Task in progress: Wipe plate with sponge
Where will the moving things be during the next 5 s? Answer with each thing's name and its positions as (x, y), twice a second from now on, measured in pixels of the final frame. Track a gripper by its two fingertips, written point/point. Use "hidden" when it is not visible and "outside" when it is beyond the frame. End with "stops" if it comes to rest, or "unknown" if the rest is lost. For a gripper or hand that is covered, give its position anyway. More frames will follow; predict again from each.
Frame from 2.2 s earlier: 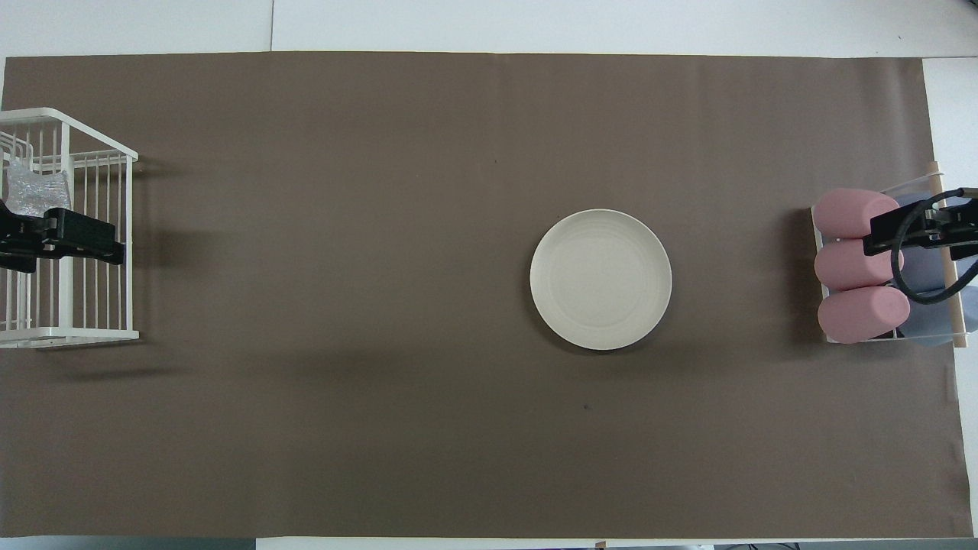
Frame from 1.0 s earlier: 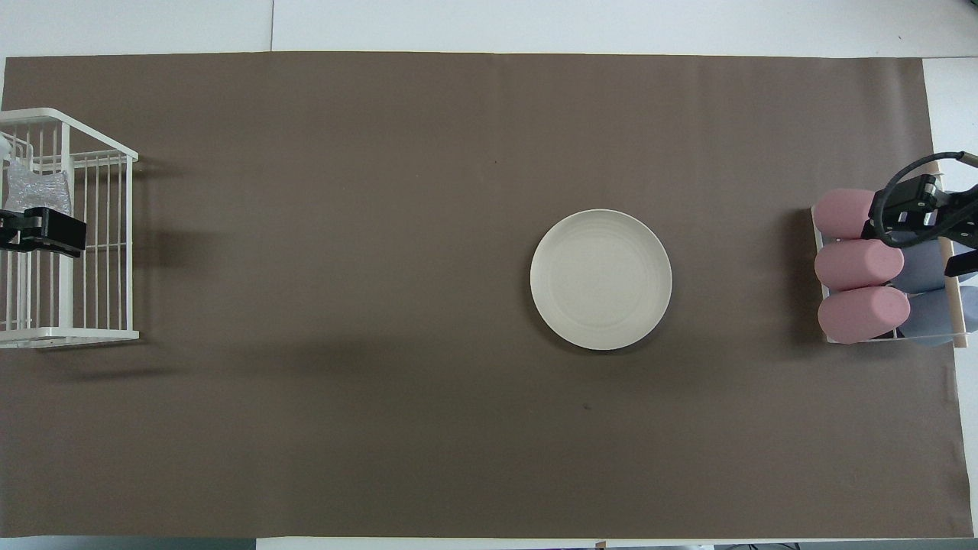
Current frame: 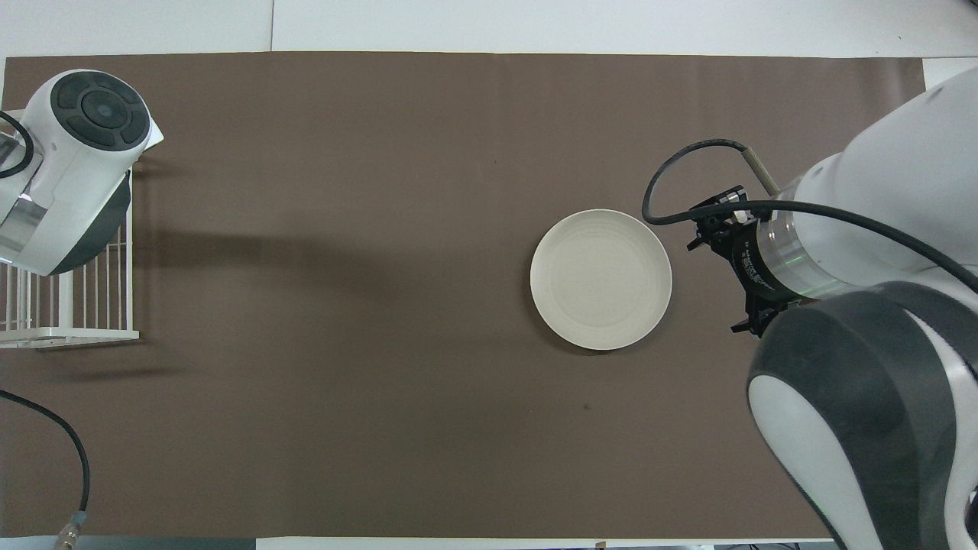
silver mesh sponge: hidden hidden hidden hidden (37, 211) (137, 214) (211, 212) (294, 235) (364, 260) (394, 277) (405, 288)
robot's left gripper: (82, 188)/outside (89, 192)/(5, 182) (58, 192)/(24, 189) (41, 188)/(35, 188) (37, 186)/(31, 186) (145, 202)/(140, 204) (200, 184)/(198, 188) (281, 216)/(281, 219) (348, 240)/(348, 243) (384, 260)/(384, 262) (390, 267)/(391, 269)
robot's right gripper: (739, 321)/(698, 248) (674, 318)/(651, 240) (656, 322)/(636, 244) (623, 330)/(605, 251) (560, 324)/(544, 250) (518, 315)/(504, 244) (516, 318)/(504, 247) (511, 322)/(500, 250) (497, 315)/(484, 242) (485, 325)/(472, 252) (470, 319)/(459, 244)

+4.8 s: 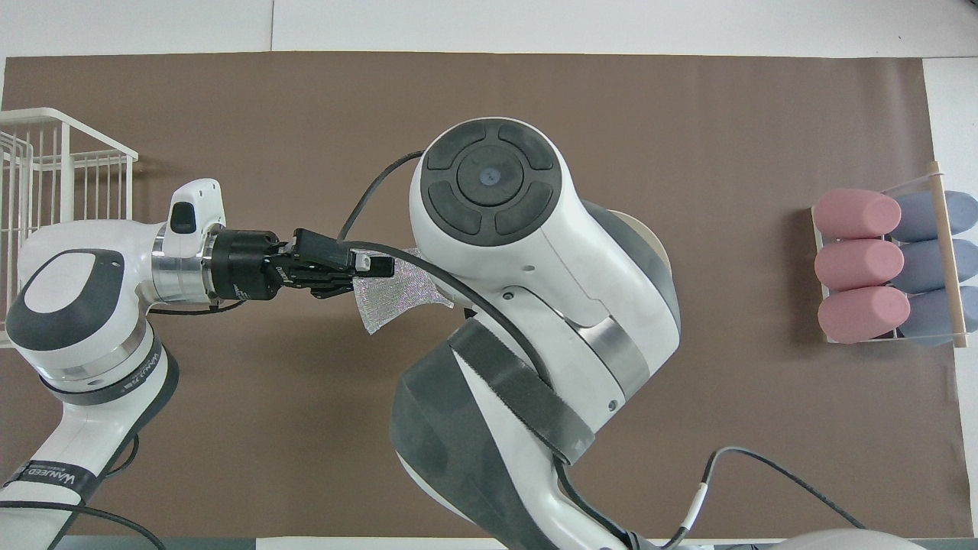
silver mesh sponge: (403, 286) (407, 290) (409, 294) (412, 295) (415, 296) (417, 296) (449, 282) (545, 278) (578, 297) (583, 308) (607, 295)
robot's left gripper: (389, 265)/(390, 267) (391, 269)/(391, 271) (397, 273)/(397, 275) (397, 273)/(398, 275) (400, 277)/(401, 280) (401, 276)/(402, 281) (385, 263)/(391, 293) (372, 257)/(380, 288) (304, 249)/(296, 277) (285, 267)/(250, 286) (306, 278)/(252, 289)
robot's right gripper: (485, 324)/(471, 251) (457, 321)/(448, 246) (433, 329)/(422, 255) (438, 333)/(427, 263) (436, 302)/(432, 279) (437, 288)/(436, 280) (473, 271)/(472, 263) (560, 268)/(558, 261) (585, 289)/(583, 283) (591, 299)/(589, 293) (602, 294)/(599, 289)

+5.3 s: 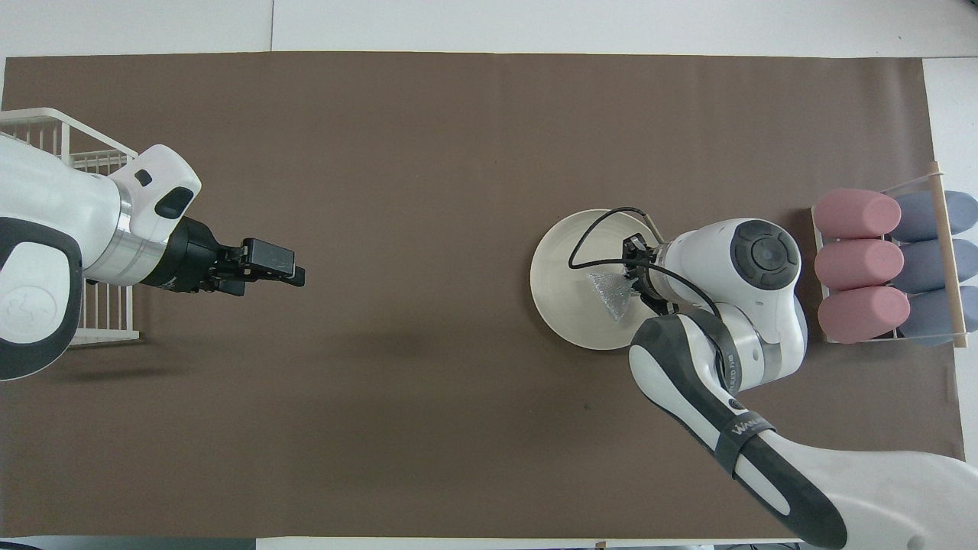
silver mesh sponge: (620, 289) (620, 287) (556, 303) (595, 283) (608, 276) (564, 294) (544, 281) (493, 289) (469, 296) (465, 296) (462, 296)
robot's left gripper: (297, 277)/(242, 287) (280, 266)/(224, 279) (279, 262)/(222, 275) (278, 254)/(222, 268) (278, 252)/(222, 266) (277, 248)/(221, 262) (277, 248)/(221, 262) (312, 229)/(271, 254) (330, 236)/(310, 257) (392, 268)/(378, 282) (436, 286)/(417, 297)
robot's right gripper: (632, 281)/(629, 276) (629, 280)/(626, 274) (557, 301)/(555, 295) (613, 272)/(610, 267) (616, 270)/(614, 265) (564, 294)/(562, 289) (559, 281)/(557, 275) (520, 276)/(518, 269) (482, 298)/(481, 290) stops

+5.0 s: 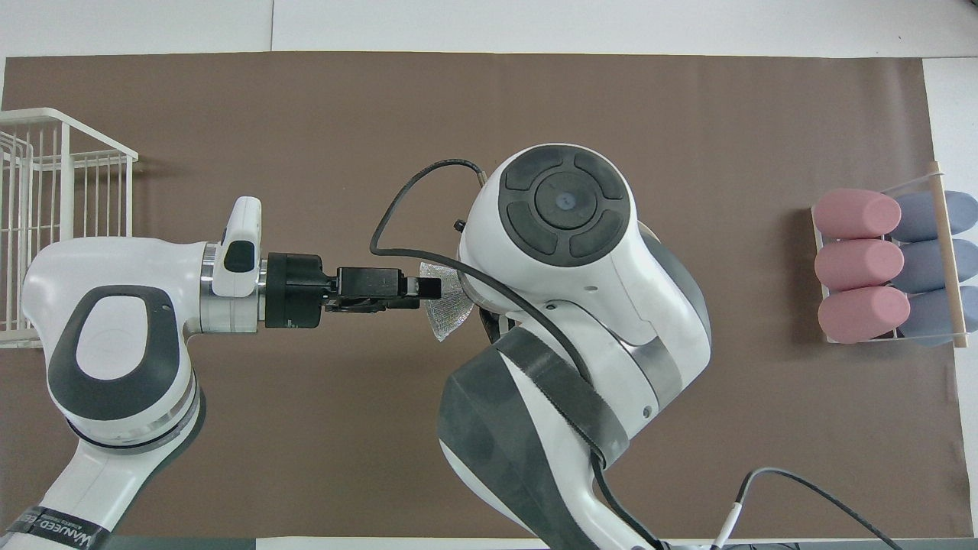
silver mesh sponge: (462, 296) (465, 295) (466, 295) (464, 291) (445, 280) (396, 271) (338, 274) (263, 280) (211, 287) hidden hidden
robot's left gripper: (436, 286)/(417, 297) (447, 291)/(440, 294) (448, 291)/(447, 292) (446, 291)/(445, 291) (428, 278)/(427, 279) (378, 272)/(377, 273) (323, 274)/(322, 275) (244, 281)/(241, 282) (191, 292)/(188, 292) (133, 283)/(129, 283) (71, 251)/(67, 250)
robot's right gripper: (486, 293)/(484, 285) (488, 291)/(487, 283) (489, 290)/(488, 282) (510, 299)/(495, 253) (634, 281)/(574, 236) (743, 285)/(666, 270) (790, 269)/(714, 267) (832, 252)/(755, 250) (865, 247)/(788, 247) (871, 247)/(793, 248) (912, 238)/(831, 240)

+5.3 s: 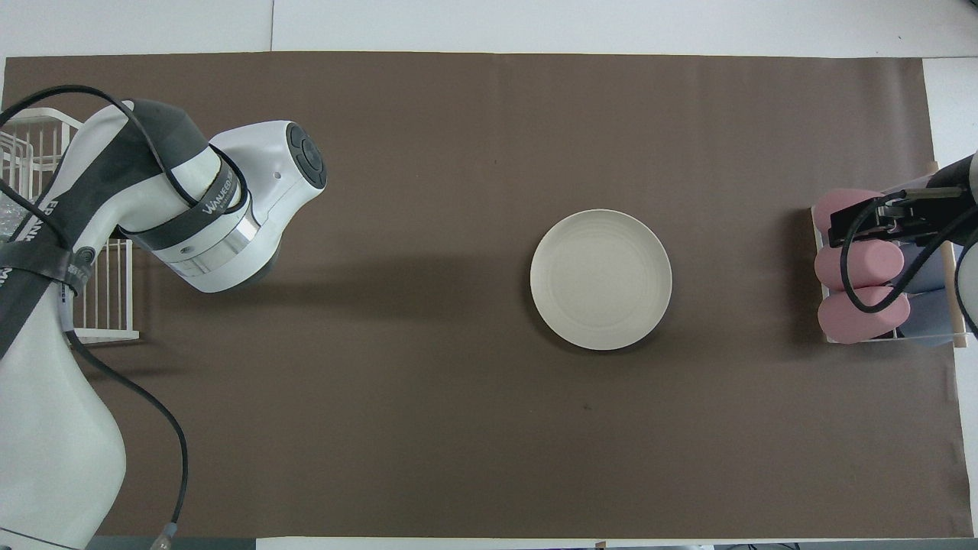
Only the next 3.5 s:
robot's left gripper: (53, 228)/(49, 227) (32, 213)/(28, 212) (58, 221)/(55, 221) (87, 226)/(39, 214) (119, 219)/(37, 213) (104, 195)/(15, 216) (60, 233)/outside (116, 254)/(29, 273)

